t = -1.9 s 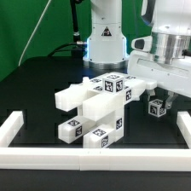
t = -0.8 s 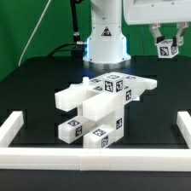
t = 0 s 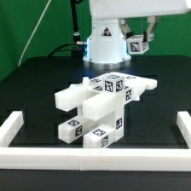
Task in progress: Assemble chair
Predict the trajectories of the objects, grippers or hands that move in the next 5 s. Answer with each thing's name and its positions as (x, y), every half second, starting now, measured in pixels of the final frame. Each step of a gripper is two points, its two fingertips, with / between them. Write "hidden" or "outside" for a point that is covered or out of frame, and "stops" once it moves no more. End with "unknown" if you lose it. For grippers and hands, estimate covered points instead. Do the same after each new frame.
white cube nut with tags: (138, 44) (124, 50) (107, 55) (87, 61) (87, 64) (84, 69) (85, 70) (84, 73) (84, 74) stops
gripper: (134, 41)/(147, 41) (116, 47)/(129, 48) (96, 49)/(109, 50) (81, 56)/(94, 57) (82, 60)/(95, 61) (79, 65)/(92, 67) (81, 66)/(94, 68) (79, 69)/(92, 71) (77, 70)/(94, 73) (71, 69)/(100, 74) (64, 59)/(95, 60)

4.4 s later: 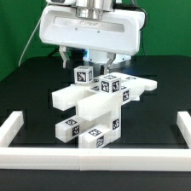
gripper: (71, 69)/(100, 74) (67, 62)/(97, 64) (64, 67)/(94, 68) (69, 71)/(94, 73) (75, 72)/(88, 73) (78, 73)/(87, 75) (80, 73)/(86, 75) (71, 71)/(95, 75) (68, 72)/(99, 75) (71, 73)/(102, 75) (81, 73)/(93, 75)

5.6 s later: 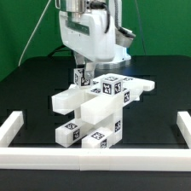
gripper: (82, 74)/(88, 77) (84, 75)/(84, 78) (71, 74)/(88, 79) (66, 75)/(94, 78) (71, 77)/(89, 78) (75, 76)/(85, 78) (79, 76)/(81, 79) (82, 76)/(85, 80) (72, 76)/(95, 80) (66, 77)/(97, 80) (76, 77)/(87, 79)

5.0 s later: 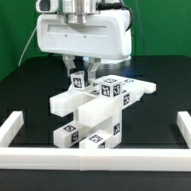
gripper: (76, 77)/(87, 79) (79, 77)/(83, 80) (83, 76)/(80, 80) (86, 75)/(77, 82) (81, 77)/(90, 84) (73, 77)/(94, 82) (78, 78)/(88, 81) (80, 78)/(84, 82) (81, 80)/(78, 84) (84, 81)/(75, 84) (86, 81)/(76, 84)

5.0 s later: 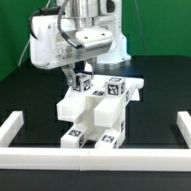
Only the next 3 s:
white cube nut with tags: (81, 83) (80, 84) (80, 84) (80, 84) (86, 83) (92, 81) (96, 81)
white chair assembly: (98, 112) (99, 112) (99, 112) (99, 112) (104, 111) (111, 111) (115, 110)
gripper: (86, 81)/(76, 84) (86, 79)/(81, 86) (78, 78)/(91, 86) (68, 80)/(91, 85) (80, 80)/(89, 83) (89, 78)/(96, 81) (85, 77)/(100, 84)

